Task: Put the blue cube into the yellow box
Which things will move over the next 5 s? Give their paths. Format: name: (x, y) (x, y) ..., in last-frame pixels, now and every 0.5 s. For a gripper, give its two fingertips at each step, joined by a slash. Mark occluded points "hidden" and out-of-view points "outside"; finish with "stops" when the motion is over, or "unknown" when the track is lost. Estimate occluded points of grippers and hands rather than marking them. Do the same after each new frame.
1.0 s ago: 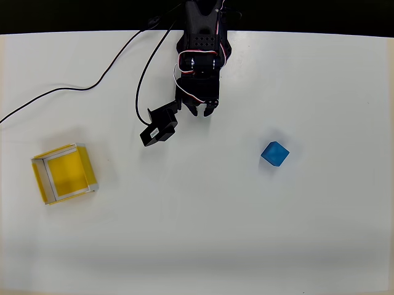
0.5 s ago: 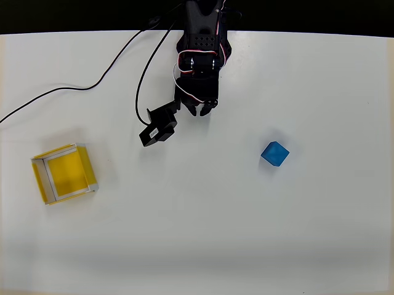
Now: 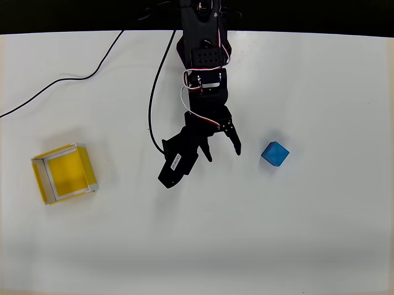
blue cube: (275, 154) (275, 154) (275, 154) (275, 154) (276, 154) (274, 157) (264, 173) (175, 183) (97, 188) (68, 176) (64, 173)
gripper: (213, 163)/(237, 159) (260, 167)/(291, 150) (265, 165)/(293, 147) (262, 167)/(291, 151) (271, 165)/(297, 148) (270, 164)/(283, 156) (257, 183)/(271, 176) (169, 229)/(188, 231) (84, 185)/(98, 196) (56, 174)/(67, 187) (56, 169)/(66, 182)

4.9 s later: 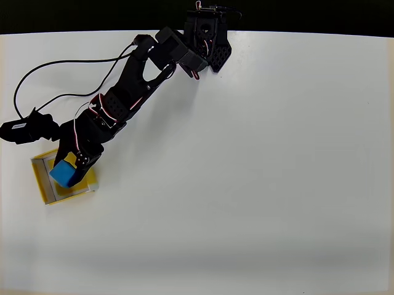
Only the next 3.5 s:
gripper: (55, 171)/(66, 184) (53, 164)/(65, 179) (53, 164)/(65, 179) (96, 176)/(105, 183) (164, 156)/(167, 157) (186, 136)/(186, 136) (200, 115)/(201, 115) (197, 114)/(198, 114)

